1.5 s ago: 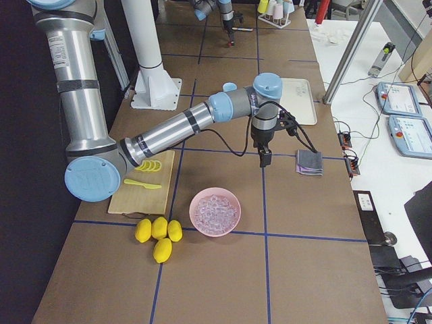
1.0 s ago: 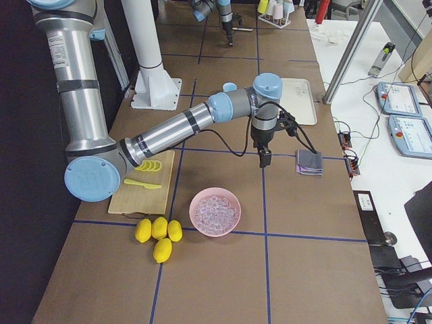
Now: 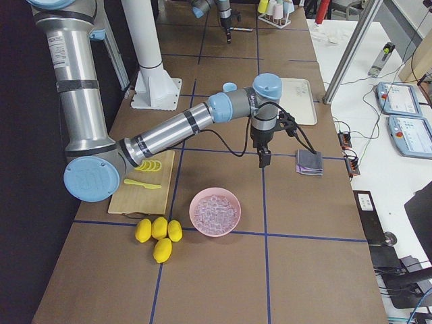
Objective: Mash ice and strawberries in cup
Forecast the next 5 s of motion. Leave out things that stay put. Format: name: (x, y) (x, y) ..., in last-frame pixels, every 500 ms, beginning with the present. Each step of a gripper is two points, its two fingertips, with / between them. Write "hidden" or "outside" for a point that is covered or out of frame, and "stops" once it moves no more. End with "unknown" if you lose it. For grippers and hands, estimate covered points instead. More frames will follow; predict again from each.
red strawberry: (229, 42) (229, 54) (228, 65) (228, 77) hidden hidden hidden hidden hidden hidden hidden
robot's left gripper: (229, 41)/(229, 44) (230, 42)/(230, 44) (229, 55)/(230, 58) (227, 76)/(228, 79) (228, 79)/(229, 82) (231, 84)/(232, 87) (230, 79)/(233, 85) (236, 62)/(238, 70) (247, 36)/(246, 44) (252, 15)/(251, 23) (252, 16)/(251, 23)
robot's right gripper: (256, 148)/(262, 167) (254, 151)/(260, 169) (253, 152)/(259, 171) (253, 152)/(258, 171) (252, 153)/(258, 172) (253, 153)/(258, 172) (253, 152)/(258, 172) (253, 153)/(258, 172) (254, 163)/(259, 183) (252, 187)/(256, 208) (250, 190)/(254, 212)

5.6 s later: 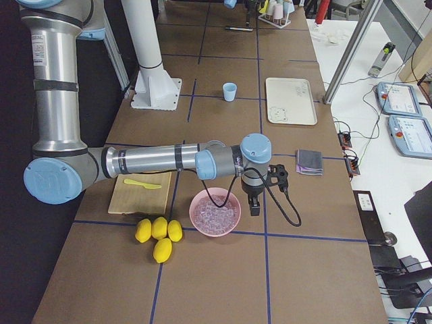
steel muddler with black tip: (239, 28) (239, 28) (239, 28) (239, 28) (239, 28) (239, 28) (239, 28) (239, 28) (241, 27) (243, 26) (255, 21)
robot's left gripper: (248, 20)/(246, 27) (246, 23)/(245, 28) (246, 24)/(246, 29) (247, 24)/(246, 30) (247, 24)/(246, 30) (246, 27)/(245, 32) (245, 27)/(244, 33) (244, 28)/(244, 32) (245, 30)/(245, 32) (249, 26)/(249, 28) (261, 20)/(260, 22)

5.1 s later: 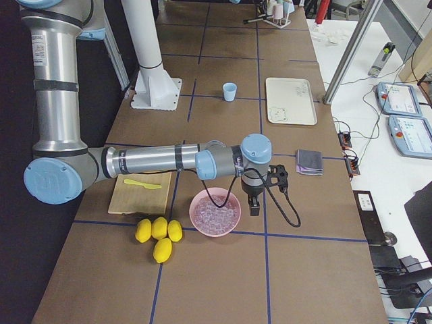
steel muddler with black tip: (258, 20) (257, 22) (257, 24) (253, 28) (247, 34) (240, 40) (239, 47) (238, 53) (237, 59) (237, 63) (238, 67)
robot's left gripper: (265, 18)/(265, 20) (273, 20)/(272, 22) (271, 21)/(269, 22) (259, 23)/(257, 24) (251, 29)/(249, 29) (247, 33)/(245, 34) (243, 42)/(240, 43) (243, 48)/(240, 50) (242, 51)/(240, 52) (243, 56)/(241, 58) (243, 60)/(241, 61)
robot's right gripper: (250, 190)/(253, 212) (251, 186)/(254, 208) (251, 181)/(254, 203) stops

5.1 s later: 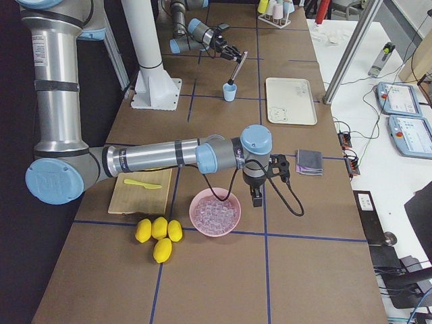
steel muddler with black tip: (238, 68) (237, 71) (237, 74) (237, 76) (237, 77) (236, 77) (237, 75) (237, 71) (247, 59) (257, 48) (267, 37)
robot's left gripper: (244, 60)/(241, 62) (244, 63)/(241, 64) (243, 66)/(241, 68) (243, 68)/(240, 70) (242, 68)/(240, 70) (242, 69)/(240, 71) (242, 69)/(240, 71) (242, 64)/(240, 65) (246, 47)/(243, 48) (260, 35)/(258, 36) (275, 30)/(273, 31)

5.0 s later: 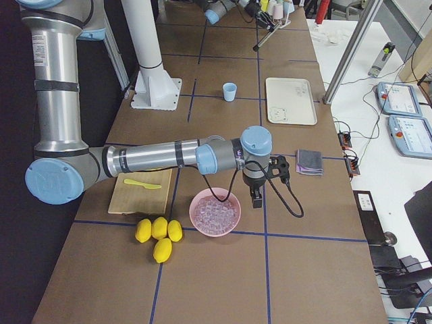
steel muddler with black tip: (267, 36) (257, 34) (246, 32) (240, 26) (236, 21) (237, 23) (239, 24) stops
robot's left gripper: (275, 30)/(273, 31) (269, 29)/(268, 31) (253, 32)/(253, 34) (246, 25)/(245, 27) (242, 22)/(242, 24) (243, 24)/(243, 26) (244, 25)/(244, 27) (245, 25)/(245, 27) (245, 24)/(245, 28) (247, 21)/(246, 27) (249, 17)/(248, 22)

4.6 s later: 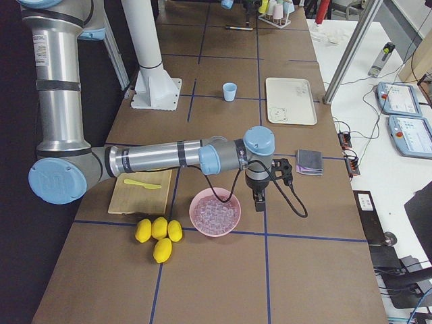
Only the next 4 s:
robot's left gripper: (247, 20)/(247, 26) (250, 14)/(248, 20) (249, 2)/(246, 7) outside outside stops
robot's right gripper: (255, 187)/(259, 209) (252, 190)/(255, 212) (251, 190)/(255, 212) (251, 189)/(254, 211) (248, 194)/(250, 217) (242, 204)/(241, 228) (244, 199)/(245, 223) stops

